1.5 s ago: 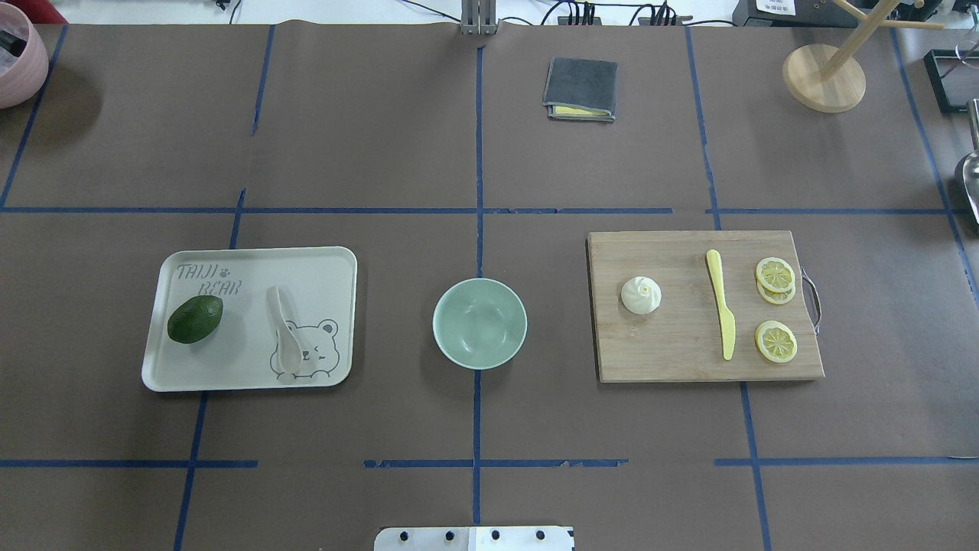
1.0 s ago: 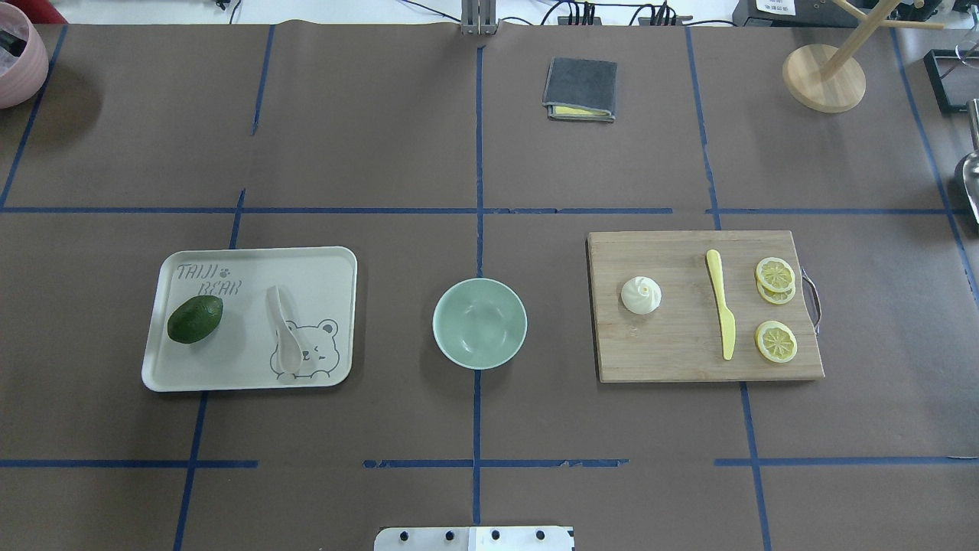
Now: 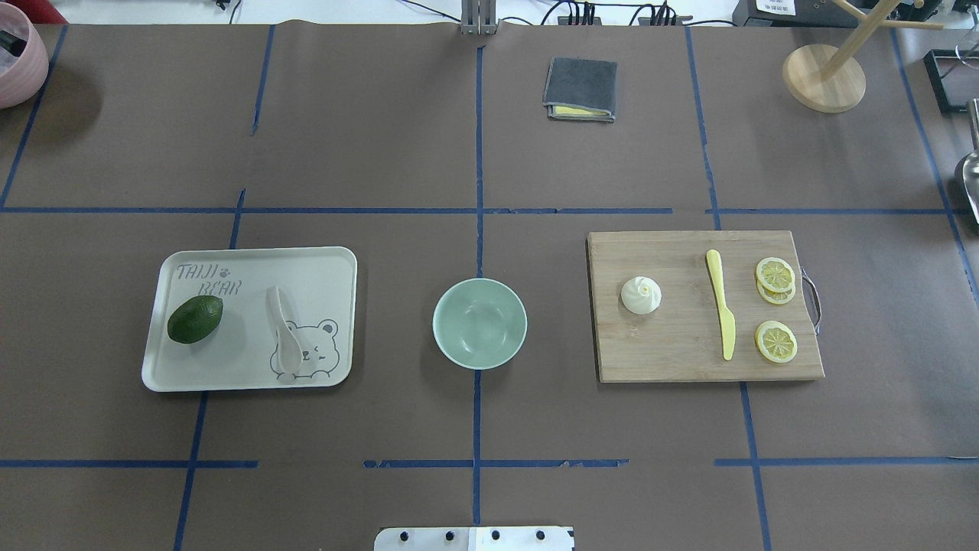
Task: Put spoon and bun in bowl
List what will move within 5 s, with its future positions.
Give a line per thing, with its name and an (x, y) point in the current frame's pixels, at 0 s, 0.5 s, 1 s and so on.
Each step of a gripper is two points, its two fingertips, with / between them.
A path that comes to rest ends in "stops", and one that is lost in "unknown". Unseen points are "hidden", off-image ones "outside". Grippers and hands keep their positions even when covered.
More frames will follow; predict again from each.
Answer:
white ceramic spoon: (286, 334) (286, 334) (286, 334) (286, 334) (286, 334) (286, 334) (286, 334) (287, 333) (292, 329) (297, 326) (354, 312)
robot's left gripper: outside outside (38, 95)/(94, 117) (138, 170)/(197, 175) (223, 247)/(266, 239) (250, 289)/(286, 281) (261, 311)/(296, 303) (264, 316)/(298, 309) (276, 315)/(295, 311) (285, 307)/(295, 305) (343, 288)/(353, 284)

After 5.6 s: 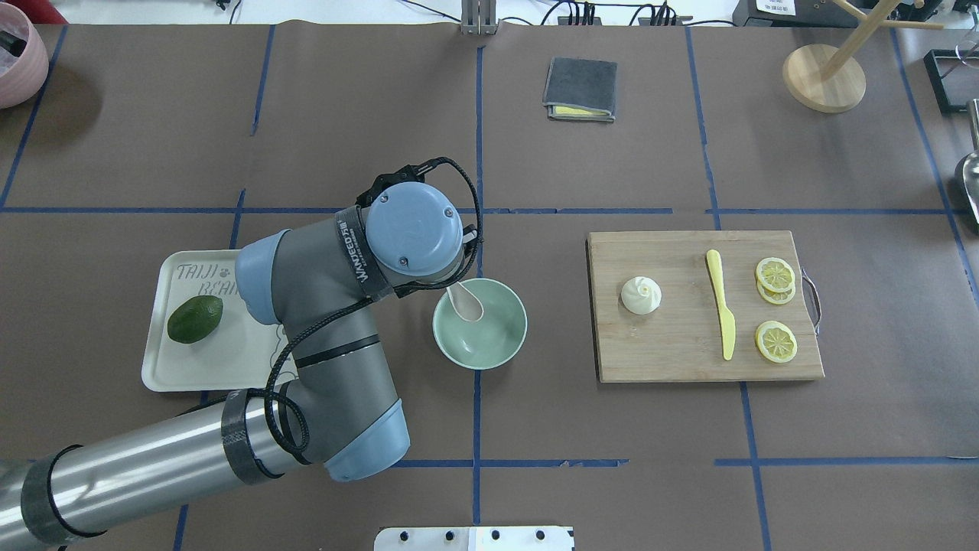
white ceramic spoon: (456, 289) (469, 308) (473, 317) stops
white steamed bun: (641, 295) (641, 295) (641, 295) (641, 295) (641, 295) (641, 295) (641, 295) (641, 295) (641, 295) (641, 295) (600, 287)
robot's left gripper: (438, 271)/(447, 265) (447, 284)/(458, 277) (422, 293)/(468, 273) (303, 231)/(369, 236) (32, 111)/(97, 137) outside outside stops
robot's right gripper: outside outside outside outside (971, 158)/outside (909, 157)/(960, 140) (775, 178)/(829, 161) (642, 261)/(697, 245) (621, 304)/(668, 289) (629, 309)/(658, 299) (607, 294)/(614, 292)

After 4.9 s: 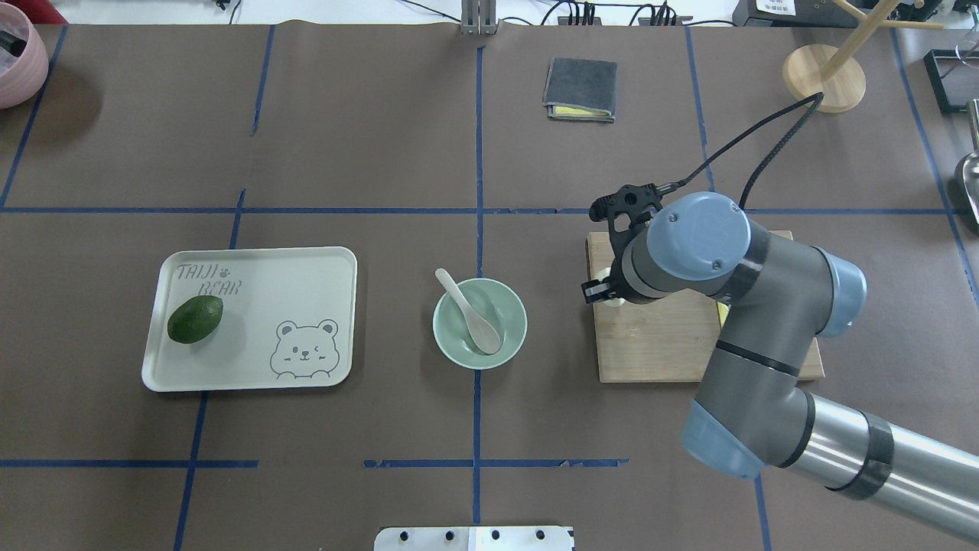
white steamed bun: (615, 286) (517, 291) hidden hidden hidden (502, 329) stops
robot's right gripper: (617, 297)/(624, 295) (512, 301)/(520, 300) (479, 320)/(502, 317) (479, 282)/(541, 271) (645, 180)/(701, 156) (880, 156)/(930, 124) outside outside outside stops

